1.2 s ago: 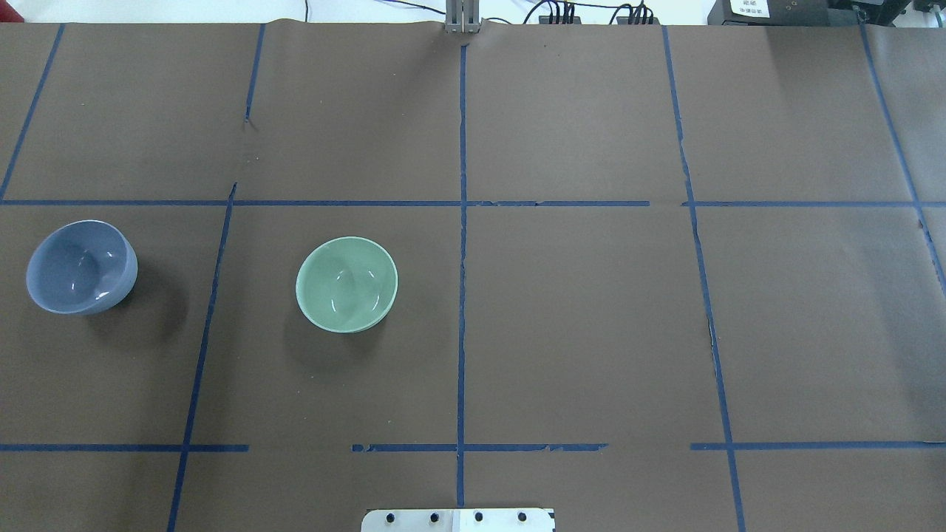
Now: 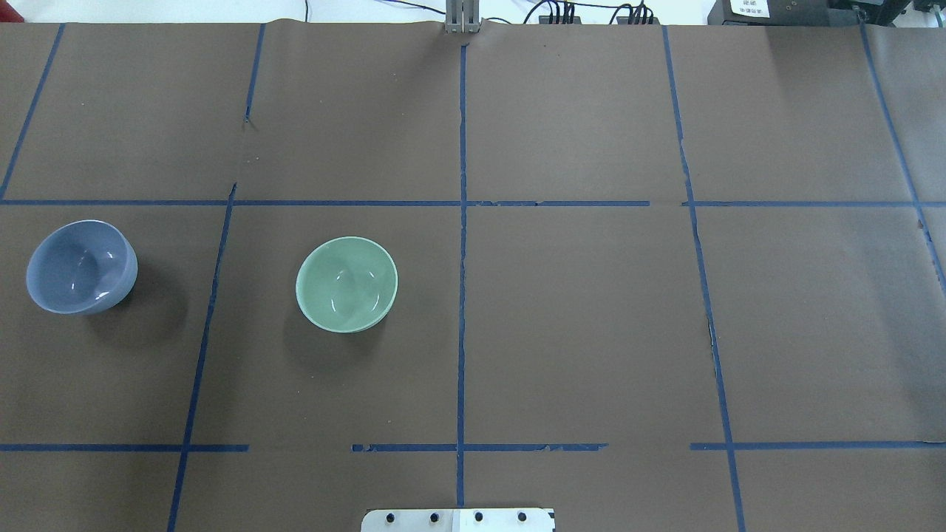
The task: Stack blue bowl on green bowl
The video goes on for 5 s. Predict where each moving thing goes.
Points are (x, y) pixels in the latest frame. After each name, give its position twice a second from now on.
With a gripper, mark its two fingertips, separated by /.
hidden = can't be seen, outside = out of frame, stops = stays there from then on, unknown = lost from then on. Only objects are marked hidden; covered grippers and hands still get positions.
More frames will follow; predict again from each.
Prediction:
blue bowl: (81, 267) (81, 267) (81, 267) (85, 267) (92, 262) (108, 244) (256, 255) (332, 265) (339, 268) (345, 271) (346, 277)
black robot gripper: outside outside (31, 259)/(13, 258) (53, 269)/(32, 272) (49, 267)/(37, 268) (60, 251)/(49, 252) (210, 269)/(199, 273) (289, 282)/(278, 287) (297, 285)/(287, 289) (305, 287)/(295, 292) (307, 291)/(296, 295)

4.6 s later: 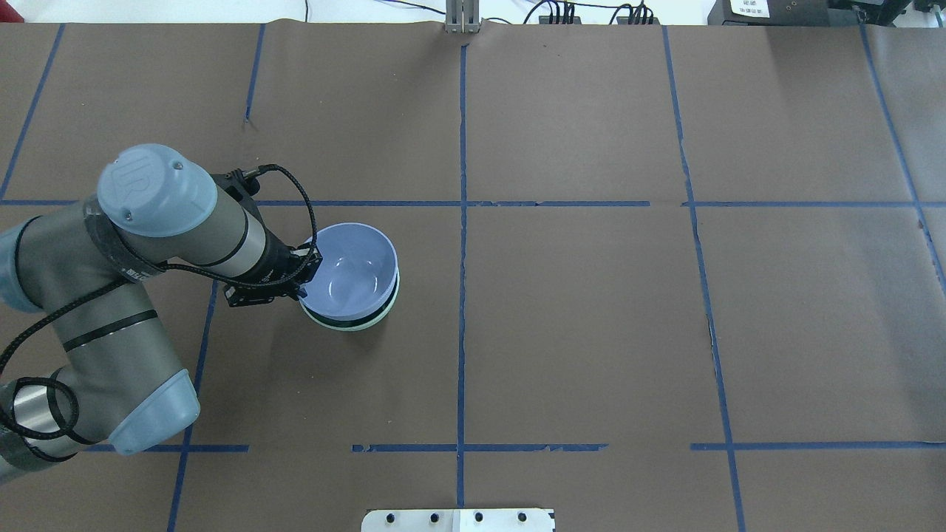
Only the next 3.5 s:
black robot gripper: (307, 288)/(297, 293) (307, 292)/(296, 296) (296, 277)/(285, 277) (230, 256)/(218, 252) (112, 236)/(102, 232) outside outside outside

